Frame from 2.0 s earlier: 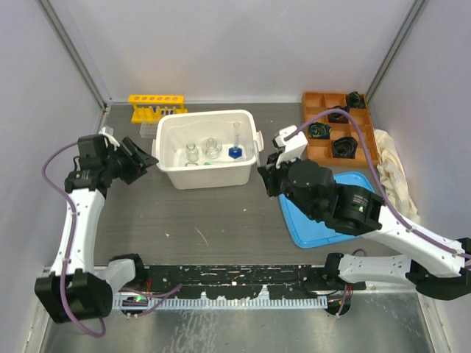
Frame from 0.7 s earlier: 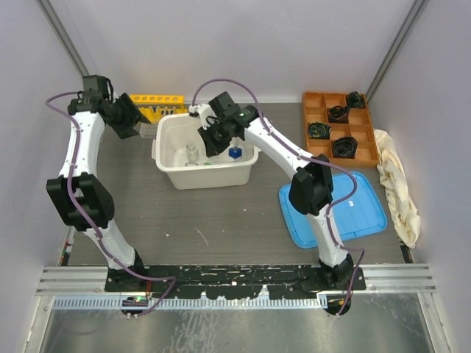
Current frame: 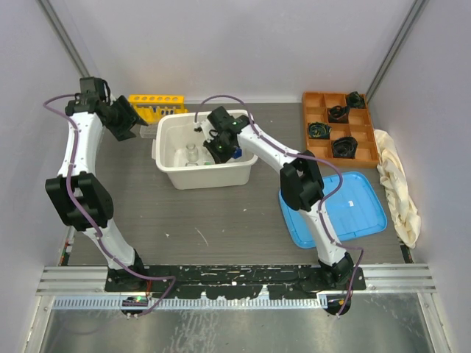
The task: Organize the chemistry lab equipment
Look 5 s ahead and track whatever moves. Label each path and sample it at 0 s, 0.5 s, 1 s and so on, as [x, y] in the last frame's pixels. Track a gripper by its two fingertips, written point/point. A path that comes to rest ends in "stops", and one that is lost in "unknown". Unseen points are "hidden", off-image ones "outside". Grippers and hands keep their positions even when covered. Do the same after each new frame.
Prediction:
blue plastic lid: [333, 209] [333, 209] [333, 209] [333, 209] [333, 209] [333, 209] [333, 209] [332, 209] [331, 209] [330, 206] [323, 181]
robot's left gripper: [136, 135]/[146, 124] [137, 137]/[147, 126] [137, 138]/[148, 127] [138, 137]/[149, 126] [136, 137]/[147, 125] [143, 129]/[155, 119] [189, 164]/[202, 160] [204, 205]/[217, 204] [209, 203]/[222, 203] [208, 207]/[220, 206] [213, 206]/[226, 206]
robot's right gripper: [218, 167]/[218, 166] [219, 171]/[221, 170] [219, 172]/[221, 170] [219, 168]/[227, 161] [221, 133]/[232, 126] [279, 116]/[295, 114] [287, 194]/[300, 193] [283, 211]/[294, 211] [279, 213]/[288, 213] [280, 214]/[280, 214] [293, 174]/[293, 174]

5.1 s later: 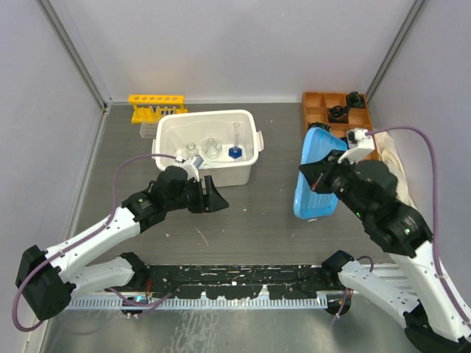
blue plastic lid: [321, 174] [308, 146] [295, 119] [280, 120] [286, 124] [291, 126] [290, 129] [290, 133] [288, 136] [285, 138] [278, 134]
robot's left gripper: [216, 205]/[228, 204] [230, 206]/[238, 198] [262, 190]/[257, 182] [263, 168]/[251, 159] [265, 156]/[249, 146] [274, 162]/[259, 149] [278, 153]/[267, 143] [275, 153]/[263, 143] [282, 164]/[270, 153] [279, 162]/[267, 151] [266, 146]/[262, 143]
robot's right gripper: [301, 165]/[301, 165] [299, 138]/[299, 138] [275, 117]/[275, 117] [275, 131]/[275, 131] [286, 149]/[286, 149] [280, 151]/[280, 150] [294, 169]/[294, 169] [289, 168]/[289, 167] [278, 159]/[278, 159] [277, 162]/[277, 162] [281, 169]/[281, 169]

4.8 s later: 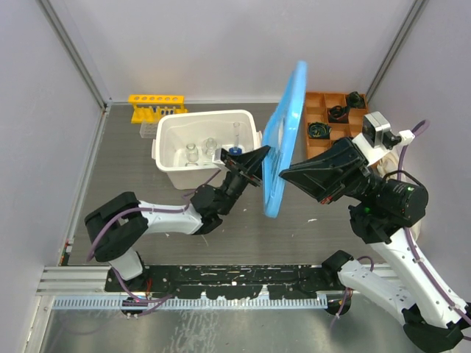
blue plastic lid: [283, 139] [267, 133] [255, 135] [242, 144] [230, 150] [225, 145] [223, 137] [220, 129] [219, 128] [220, 128] [226, 126]
robot's left gripper: [276, 152]/[270, 148] [251, 149]/[247, 146] [220, 146]/[216, 144] [196, 150]/[193, 148] [190, 150]/[188, 149] [192, 139]/[191, 138] [182, 128]/[181, 127] [184, 128]/[183, 126] [183, 129]/[182, 127] [183, 130]/[182, 128] [180, 134]/[179, 132]
robot's right gripper: [279, 166]/[279, 165] [289, 181]/[284, 154] [277, 159]/[294, 142] [281, 144]/[309, 143] [281, 144]/[306, 145] [281, 140]/[299, 143] [275, 163]/[287, 173] [273, 166]/[273, 175] [272, 157]/[270, 165] [264, 153]/[262, 159] [264, 145]/[263, 146]

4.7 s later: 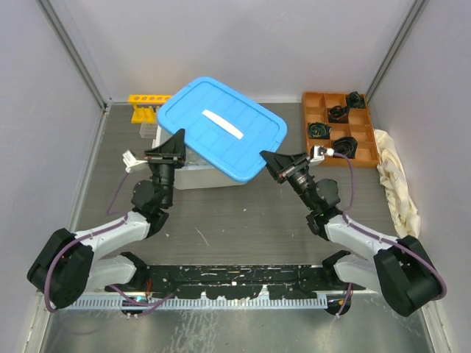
blue plastic lid: [221, 129] [231, 123] [220, 116] [208, 114] [207, 125] [206, 128] [207, 132] [208, 135] [209, 131] [211, 128] [213, 129]
robot's left gripper: [183, 131]/[182, 129] [174, 145]/[174, 137] [169, 167]/[178, 158] [153, 172]/[160, 169] [161, 160]/[168, 158] [160, 147]/[178, 144] [164, 147]/[181, 144] [166, 147]/[183, 145] stops
robot's right gripper: [262, 151]/[262, 153] [267, 135]/[267, 136] [259, 114]/[258, 115] [250, 110]/[250, 111] [249, 117]/[248, 119] [248, 122]/[248, 123] [247, 128]/[248, 130] [249, 132]/[250, 134] [250, 127]/[251, 129] [251, 120]/[250, 122] [255, 122]/[255, 124]

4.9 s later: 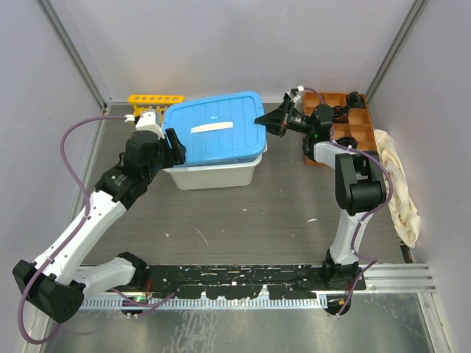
blue plastic lid: [213, 129] [213, 129] [212, 130] [210, 136] [210, 138] stops
robot's left gripper: [167, 150]/[184, 147] [168, 150]/[185, 148] [168, 150]/[185, 148] [167, 150]/[184, 147] [168, 151]/[184, 148] [170, 151]/[186, 148] [172, 151]/[188, 148] [169, 151]/[185, 148] [169, 151]/[185, 148] [171, 156]/[187, 152] [174, 157]/[189, 154]
robot's right gripper: [255, 121]/[255, 123] [256, 120]/[256, 122] [254, 124]/[254, 126] [250, 130]/[250, 132] [251, 131]/[251, 133] [252, 130]/[255, 134] [260, 123]/[266, 126] [256, 117]/[256, 117] [254, 118]/[254, 118] [244, 118]/[244, 118] [245, 120]/[245, 120]

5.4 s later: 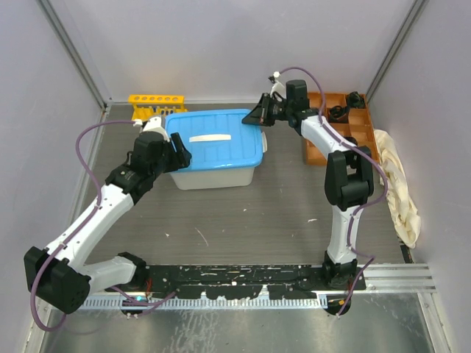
robot's left gripper: [174, 157]/[189, 154] [176, 159]/[191, 155] [148, 120]/[169, 113] [159, 143]/[163, 129] [151, 150]/[157, 136] [154, 152]/[159, 137] [163, 151]/[168, 136] [167, 152]/[173, 139] [164, 149]/[176, 138] [165, 150]/[178, 140] [165, 148]/[182, 141]
robot's right gripper: [244, 122]/[244, 122] [245, 123]/[246, 123] [271, 99]/[284, 101] [282, 129]/[291, 138] [279, 130]/[287, 139] [269, 136]/[276, 145] [257, 138]/[264, 146] [255, 140]/[261, 146] [251, 140]/[261, 144] [253, 137]/[263, 139] [251, 137]/[263, 138]

